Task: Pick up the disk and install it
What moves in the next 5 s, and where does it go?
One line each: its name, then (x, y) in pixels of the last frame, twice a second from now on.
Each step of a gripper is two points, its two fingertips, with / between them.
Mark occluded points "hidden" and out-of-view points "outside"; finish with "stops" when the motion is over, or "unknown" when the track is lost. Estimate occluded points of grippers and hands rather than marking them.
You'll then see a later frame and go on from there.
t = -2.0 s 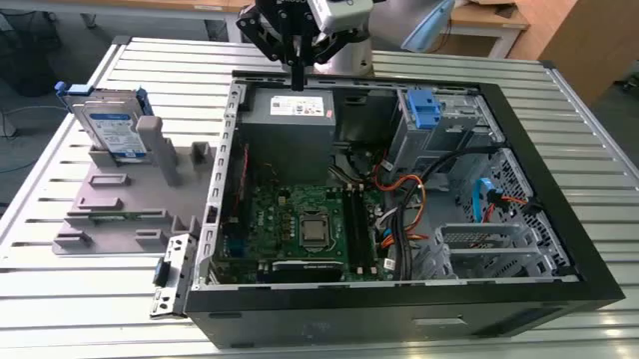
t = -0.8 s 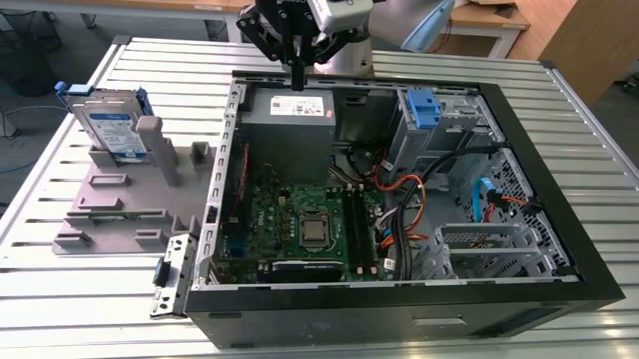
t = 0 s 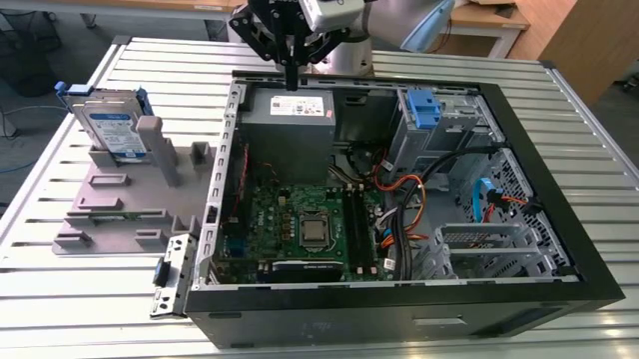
black robot gripper: (289, 90)/(295, 90) (281, 89)/(287, 89) (271, 89)/(277, 89) (261, 89)/(267, 89) (253, 89)/(259, 89) (244, 89)/(250, 89) (236, 88)/(242, 88) (228, 88)/(234, 88) (219, 88)/(225, 88) (213, 88)/(219, 88) (212, 88)/(218, 88)

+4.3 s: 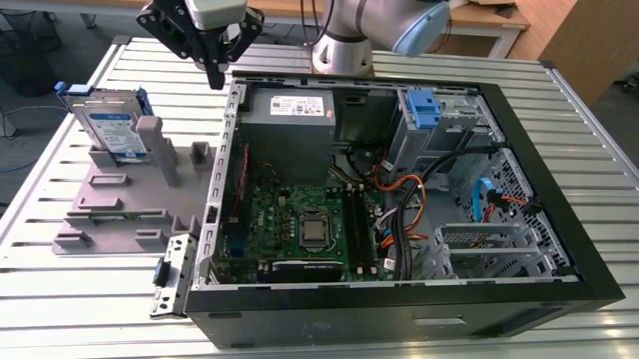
black robot gripper: (214, 88)/(220, 88) (212, 88)/(219, 88) (211, 88)/(217, 88) (210, 88)/(216, 88) (207, 88)/(213, 88) (204, 88)/(210, 88) (204, 88)/(210, 88) (202, 88)/(208, 88) (198, 88)/(204, 88) (191, 88)/(197, 88) (184, 88)/(190, 88)

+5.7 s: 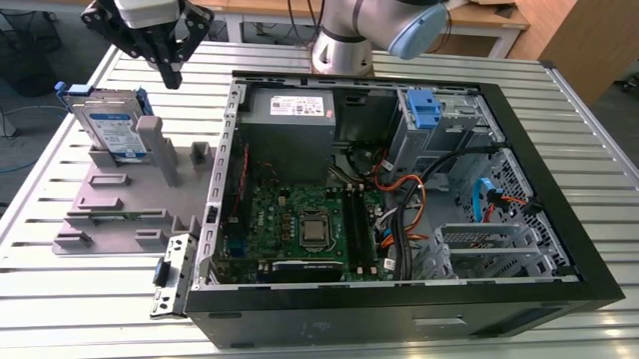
black robot gripper: (170, 88)/(176, 88) (158, 88)/(164, 88) (152, 88)/(158, 88) (149, 88)/(155, 88) (148, 88)/(154, 88) (145, 88)/(151, 88) (141, 88)/(147, 88) (137, 88)/(143, 88) (136, 88)/(142, 88) stops

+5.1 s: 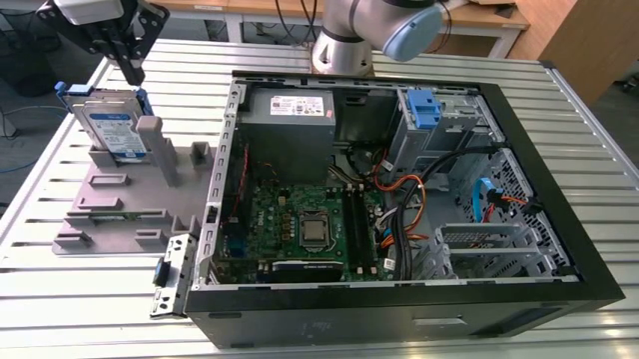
black robot gripper: (133, 84)/(139, 84) (127, 83)/(133, 83) (122, 82)/(128, 82) (120, 82)/(126, 82) (118, 82)/(124, 82) (116, 82)/(122, 82) (115, 82)/(121, 82) stops

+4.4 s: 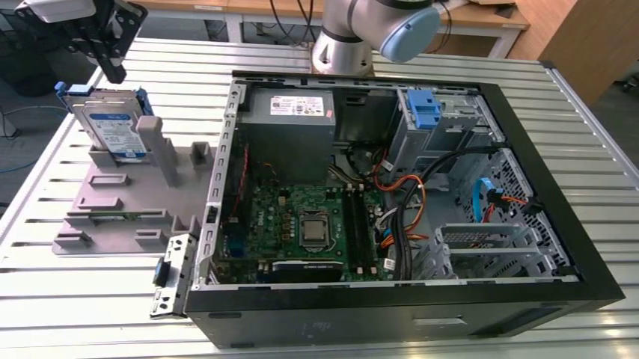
black robot gripper: (114, 82)/(120, 82) (112, 82)/(118, 82) (109, 82)/(115, 82) (107, 83)/(113, 83) (105, 83)/(111, 83) (102, 83)/(108, 83) (101, 83)/(107, 83) (99, 83)/(105, 83) stops

